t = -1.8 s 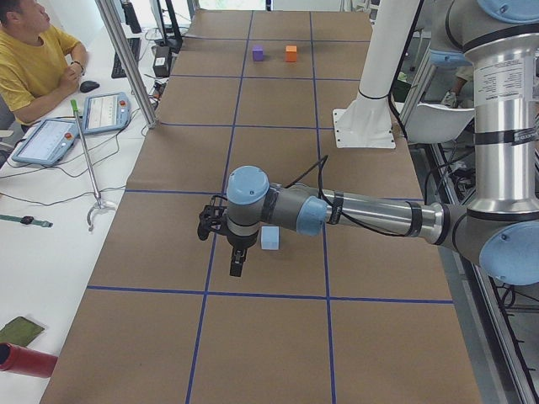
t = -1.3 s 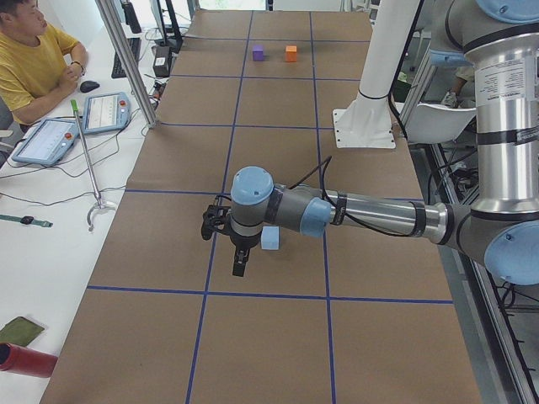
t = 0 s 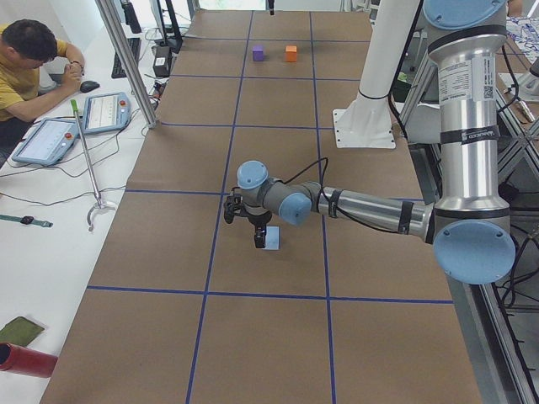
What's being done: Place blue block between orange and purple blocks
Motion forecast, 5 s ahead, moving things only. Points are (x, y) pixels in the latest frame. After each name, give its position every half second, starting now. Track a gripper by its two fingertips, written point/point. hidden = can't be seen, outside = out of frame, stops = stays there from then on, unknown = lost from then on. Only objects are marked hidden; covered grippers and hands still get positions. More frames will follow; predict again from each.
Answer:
light blue block: (269, 237) (269, 237) (269, 237) (269, 237) (261, 193) (257, 148) (265, 110) (269, 103) (273, 101) stops
robot's left gripper: (262, 246)/(265, 223) (267, 245)/(269, 223) (267, 246)/(271, 225) (267, 250)/(270, 230) (260, 219)/(262, 206) (255, 148)/(257, 138) (263, 114)/(264, 105) (272, 108)/(272, 101) (267, 104)/(269, 93) (252, 98)/(254, 86) (237, 128)/(242, 113)
robot's right gripper: (273, 15)/(273, 8) (273, 16)/(273, 9) (273, 16)/(273, 9) (274, 18)/(273, 11) (272, 20)/(271, 13) (271, 25)/(270, 18) (272, 28)/(270, 21) (272, 30)/(270, 23) (272, 31)/(270, 25) (265, 46)/(266, 40) (267, 77)/(269, 70)

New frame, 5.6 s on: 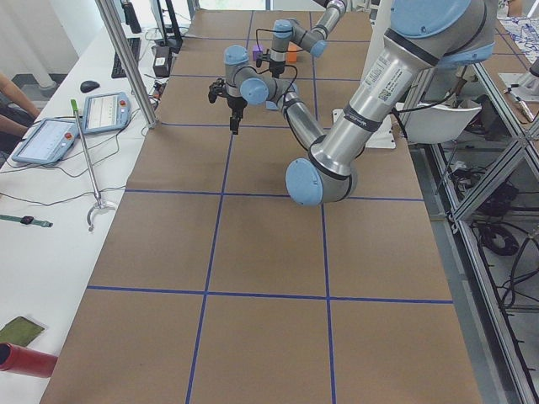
light blue block: (273, 101) (273, 101) (273, 101) (273, 101) (272, 98) (268, 68) (272, 59) (276, 51) stops
robot's right gripper: (272, 97)/(273, 89) (271, 100)/(272, 91) (271, 100)/(272, 91) (271, 103)/(272, 94) (271, 104)/(271, 97) (266, 76)/(267, 71) (271, 58)/(272, 53) stops

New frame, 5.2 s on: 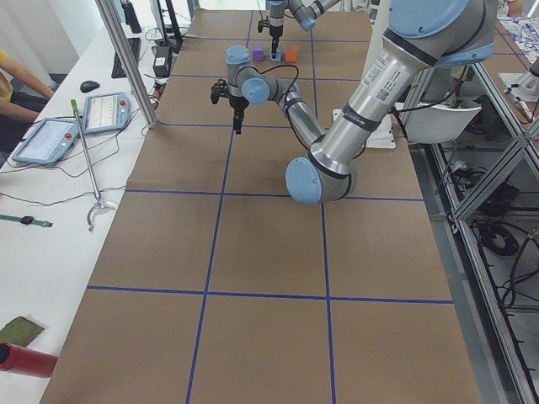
robot's left gripper: (238, 134)/(242, 119) (237, 131)/(240, 116) (218, 153)/(225, 136) (196, 218)/(210, 196) (189, 270)/(207, 243) (200, 275)/(215, 247) (229, 282)/(237, 252) (243, 282)/(248, 252) (244, 296)/(249, 265) (244, 297)/(249, 266) (249, 301)/(253, 270)
robot's right gripper: (274, 58)/(276, 50) (272, 47)/(274, 40) (270, 28)/(271, 23) (260, 12)/(262, 6) (259, 4)/outside (260, 4)/outside (263, 5)/outside (266, 6)/outside (267, 9)/(268, 3) (271, 12)/(272, 6) (272, 13)/(273, 8)

